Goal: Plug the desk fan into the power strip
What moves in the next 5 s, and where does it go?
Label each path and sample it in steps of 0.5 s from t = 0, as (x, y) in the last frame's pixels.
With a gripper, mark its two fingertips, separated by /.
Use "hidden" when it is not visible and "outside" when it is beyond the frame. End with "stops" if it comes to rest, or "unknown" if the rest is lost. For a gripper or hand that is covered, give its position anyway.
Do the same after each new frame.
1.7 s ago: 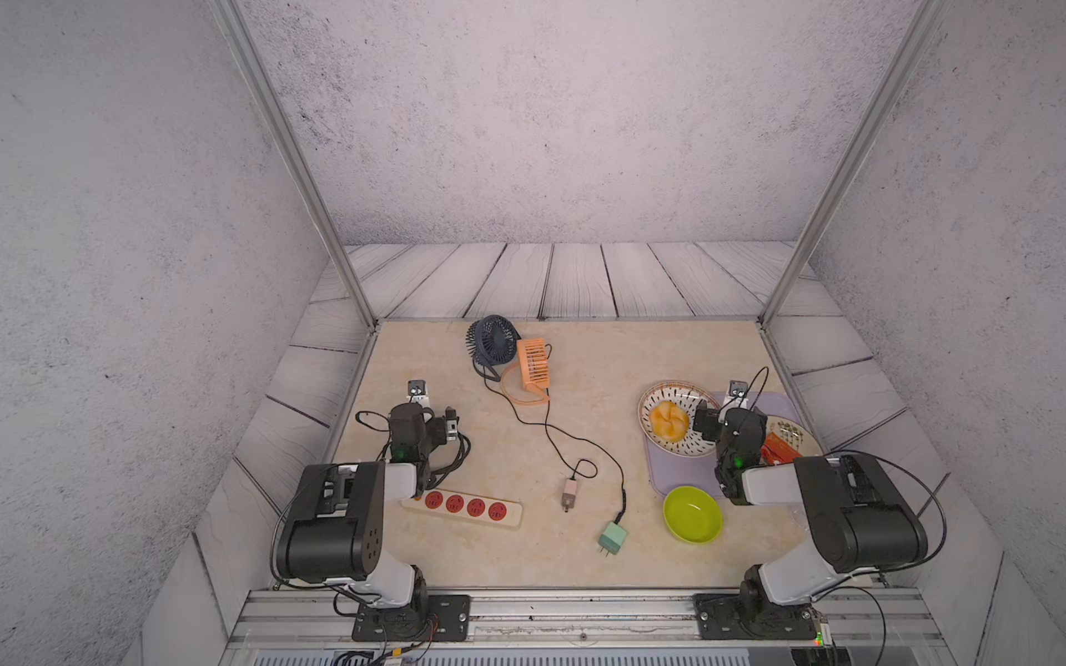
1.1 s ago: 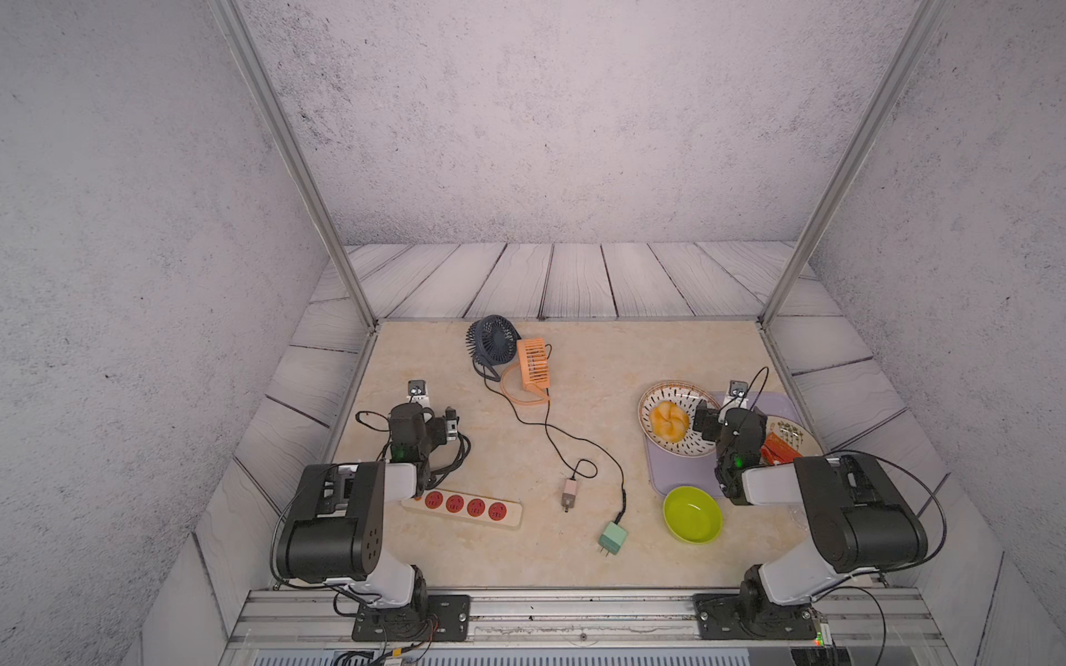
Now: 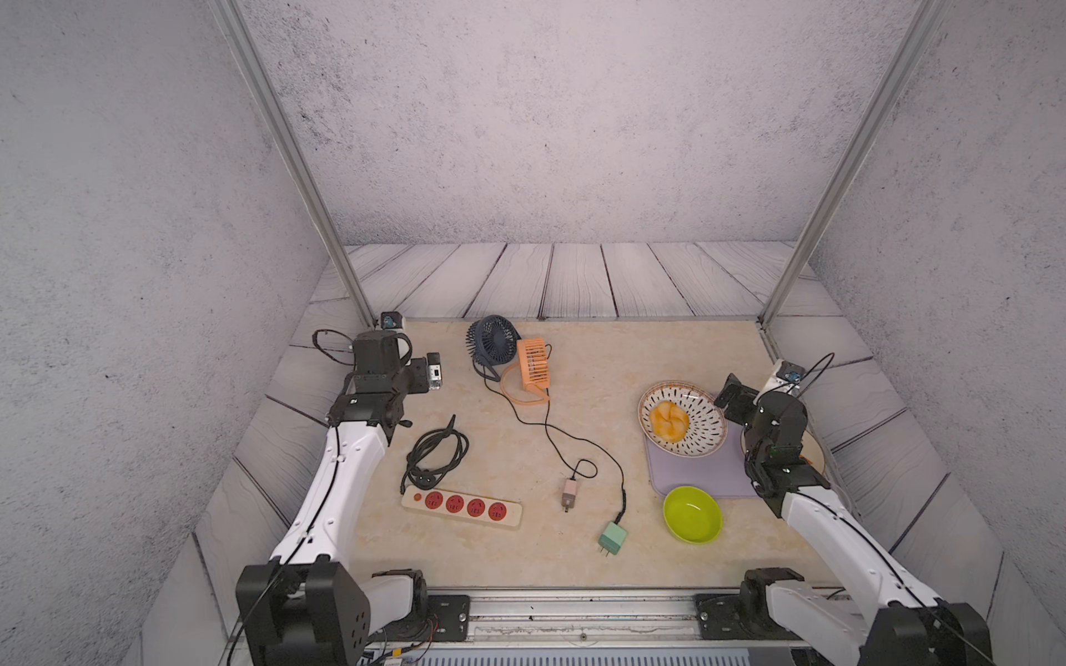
cream power strip with red sockets: (463, 506) (463, 506) (463, 506) (463, 506) (463, 506) (464, 504) (476, 487) (492, 466) (495, 465) (495, 465) (480, 475)
robot's left gripper: (385, 363)/(432, 360) (386, 384)/(433, 377) (379, 390)/(425, 379) (375, 392)/(421, 379) (375, 391)/(421, 378) (377, 389)/(423, 376) (378, 389)/(424, 376) (388, 399)/(431, 384) (424, 440)/(455, 414) (451, 445)/(470, 425) (462, 446)/(480, 432)
robot's right gripper: (732, 376)/(776, 394) (657, 393)/(698, 392) (562, 442)/(593, 413) (493, 502)/(510, 457) (468, 527)/(478, 483) (464, 530)/(473, 496) (475, 504)/(484, 489) (487, 474)/(510, 460) (487, 471)/(518, 454) (488, 488)/(517, 479) (476, 542)/(499, 522)

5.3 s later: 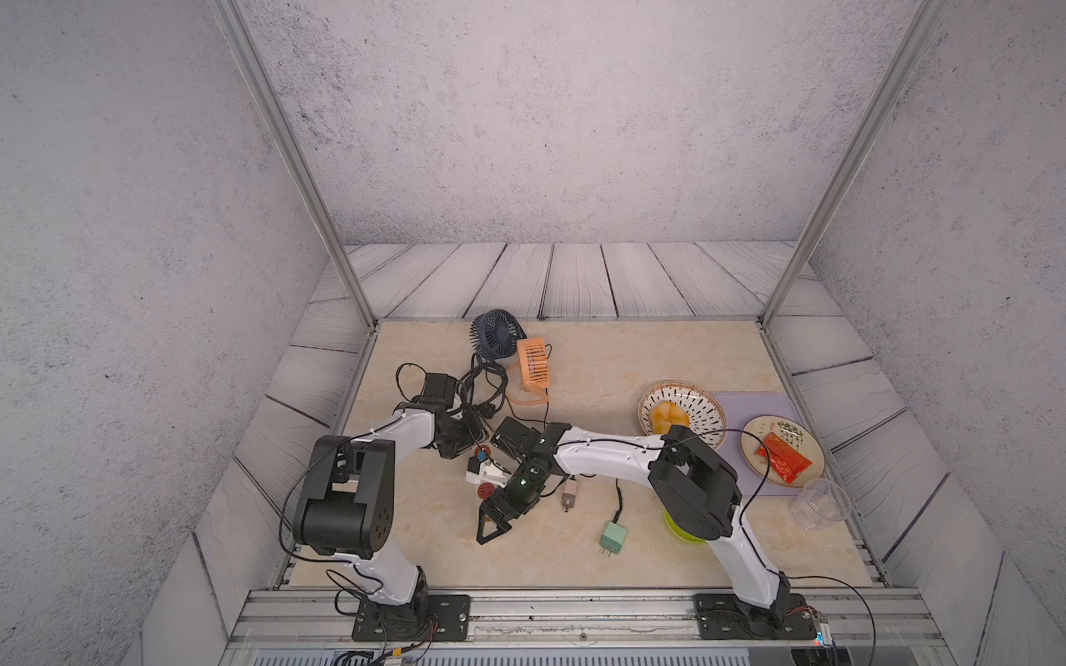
pink plug adapter: (570, 493) (570, 493) (570, 493) (570, 493) (570, 493) (570, 491) (577, 486) (576, 474) (570, 463) (570, 457) (571, 455)
robot's left gripper: (472, 446)/(488, 436) (486, 441)/(500, 436) (476, 433)/(497, 425) (431, 411)/(462, 398) (422, 404)/(454, 392) (422, 405)/(455, 393) (422, 405)/(456, 393) (432, 392)/(469, 383) (468, 361)/(497, 378) (528, 387)/(526, 440) (555, 420)/(532, 474)
robot's right gripper: (479, 544)/(501, 523) (503, 542)/(528, 519) (551, 488)/(587, 472) (565, 492)/(595, 484) (558, 493)/(584, 486) (560, 496)/(579, 490) (571, 495)/(581, 492) (565, 473)/(572, 472) (565, 459)/(568, 457) (573, 463)/(573, 461) (574, 459)/(573, 457)

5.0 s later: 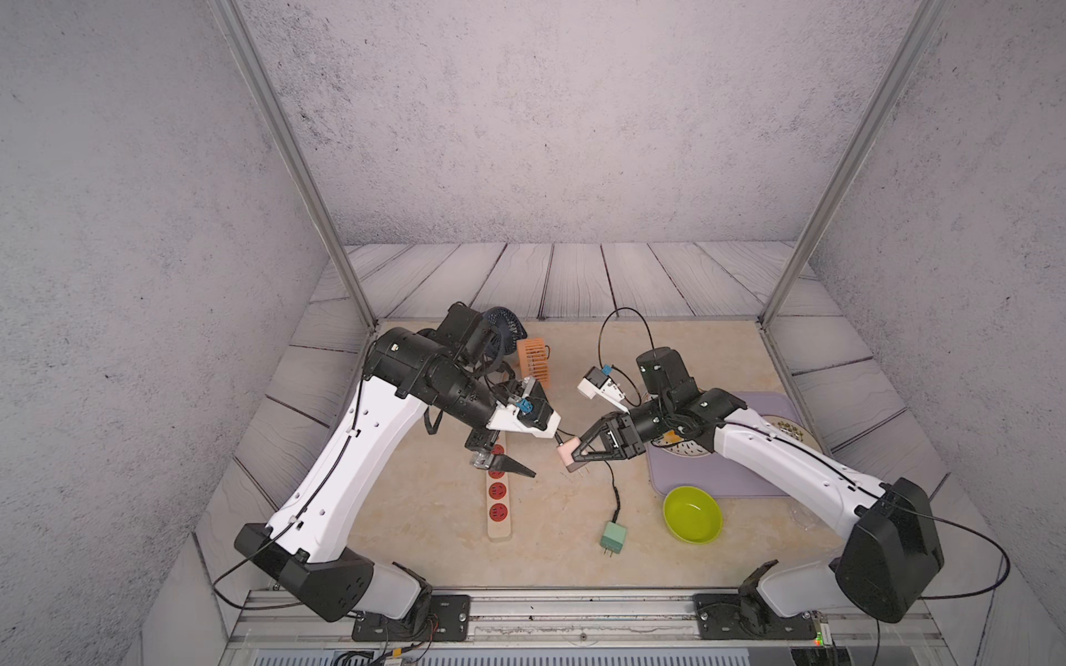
pink plug adapter: (571, 455) (571, 455) (575, 453) (575, 453) (577, 450) (584, 435) (586, 420) (586, 410) (590, 404) (593, 395) (593, 393)
robot's left gripper: (555, 420)/(532, 474) (577, 420)/(547, 468) (584, 431)/(554, 469) (581, 436)/(557, 464) (579, 436)/(561, 457) (582, 415)/(572, 438) (584, 403)/(577, 426) (583, 391)/(578, 415) (585, 371)/(578, 424) (593, 367)/(583, 423) (594, 372)/(585, 416)
robot's right gripper: (574, 459)/(573, 457) (576, 459)/(574, 458) (575, 457)/(573, 455) (575, 457)/(573, 455) (577, 455)/(575, 454) (595, 437)/(594, 434) (592, 395)/(587, 399) (593, 402)/(586, 405) (592, 404)/(591, 404) (599, 393)/(598, 394) (600, 390)/(599, 390)

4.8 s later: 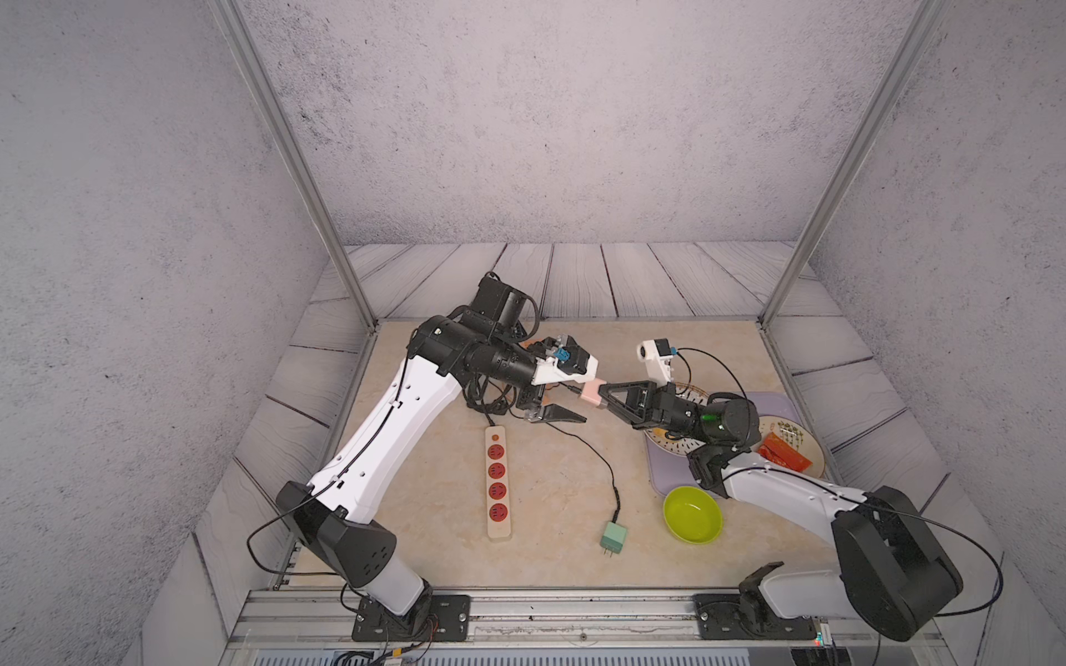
pink plug adapter: (593, 393) (593, 393) (591, 395) (563, 395) (534, 396) (514, 407) (498, 420) hidden hidden (491, 446) (491, 446)
robot's left gripper: (594, 370)/(584, 419) (597, 378)/(589, 416) (597, 380)/(590, 412) (595, 383)/(589, 408) (538, 387)/(537, 410) (489, 403)/(489, 423) (480, 414)/(480, 431) (484, 423)/(483, 439) (488, 432)/(487, 448) stops
robot's right gripper: (600, 390)/(599, 391) (600, 390)/(599, 391) (600, 390)/(598, 391) (603, 391)/(594, 395) (620, 397)/(608, 405) (631, 397)/(644, 392) (669, 431)/(708, 412) (686, 438)/(731, 420) stops

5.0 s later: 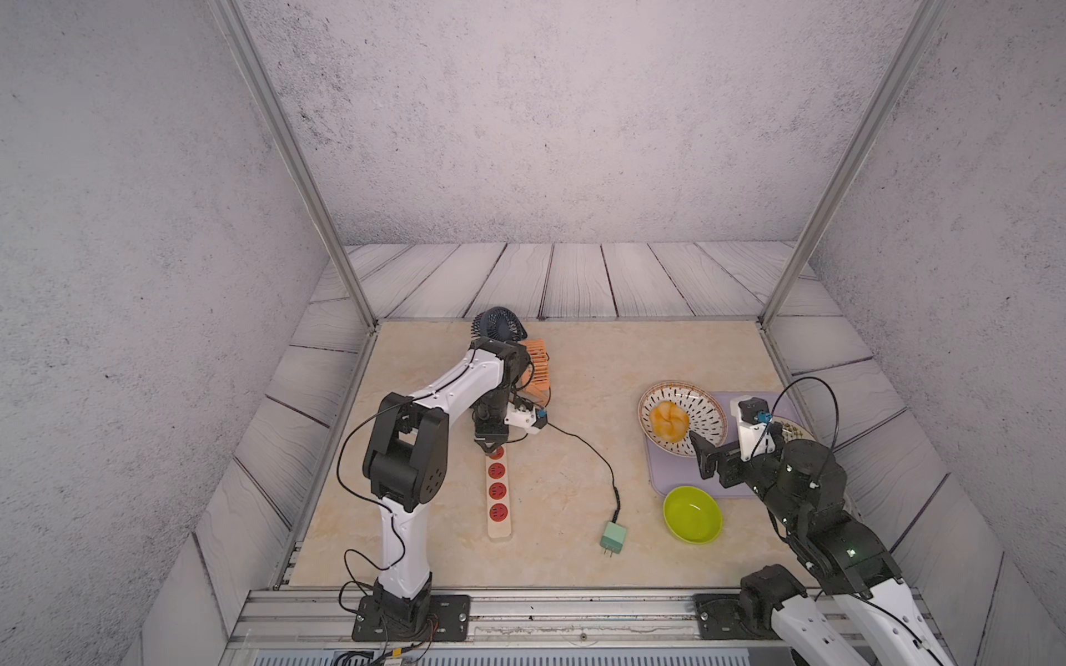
robot's left gripper: (488, 435)/(488, 451) (487, 437)/(488, 454) (491, 439)/(491, 456) (491, 441)/(490, 458) (492, 443)/(491, 460) (492, 444)/(491, 461) (514, 445)/(514, 468) (524, 433)/(525, 464) (497, 411)/(503, 443) (470, 396)/(484, 433) (474, 409)/(481, 446)

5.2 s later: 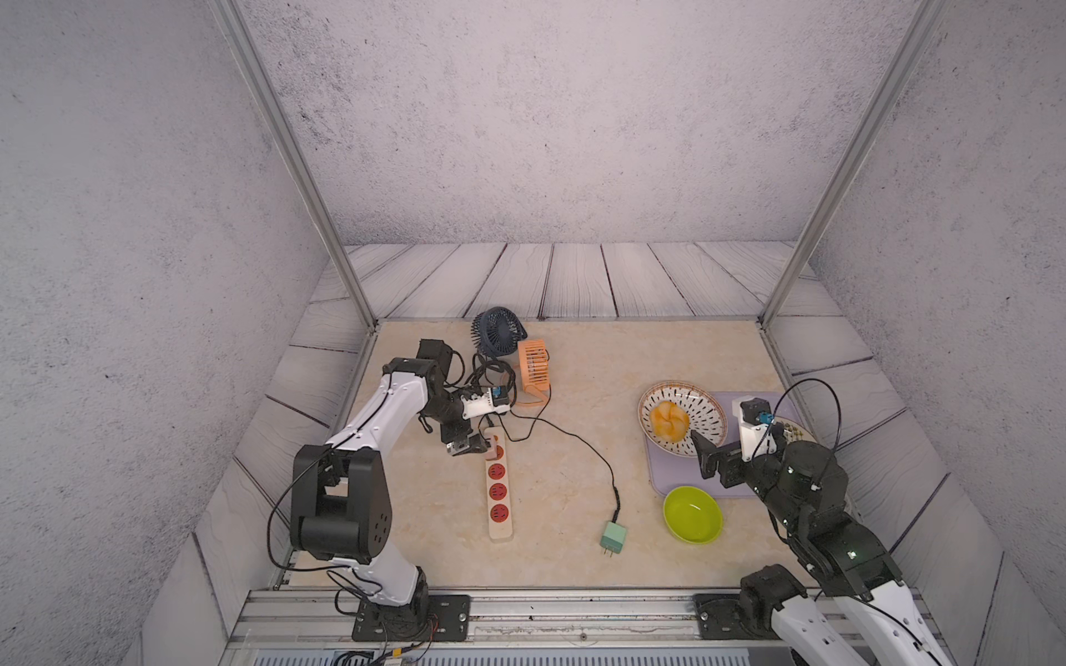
robot's left gripper: (480, 415)/(484, 451) (486, 423)/(488, 452) (491, 436)/(491, 452) (494, 437)/(494, 453) (490, 439)/(491, 454) (489, 439)/(490, 455) (490, 440)/(490, 456) (491, 436)/(491, 454) (491, 417)/(493, 449) (482, 392)/(496, 436) (480, 377)/(510, 414)
robot's right gripper: (693, 432)/(741, 417) (693, 432)/(740, 417) (693, 432)/(740, 417) (693, 432)/(741, 417) (693, 432)/(740, 417) (692, 433)/(740, 418) (692, 433)/(740, 418) (692, 433)/(740, 418) (691, 433)/(739, 418) (666, 450)/(703, 417) (637, 500)/(645, 447)

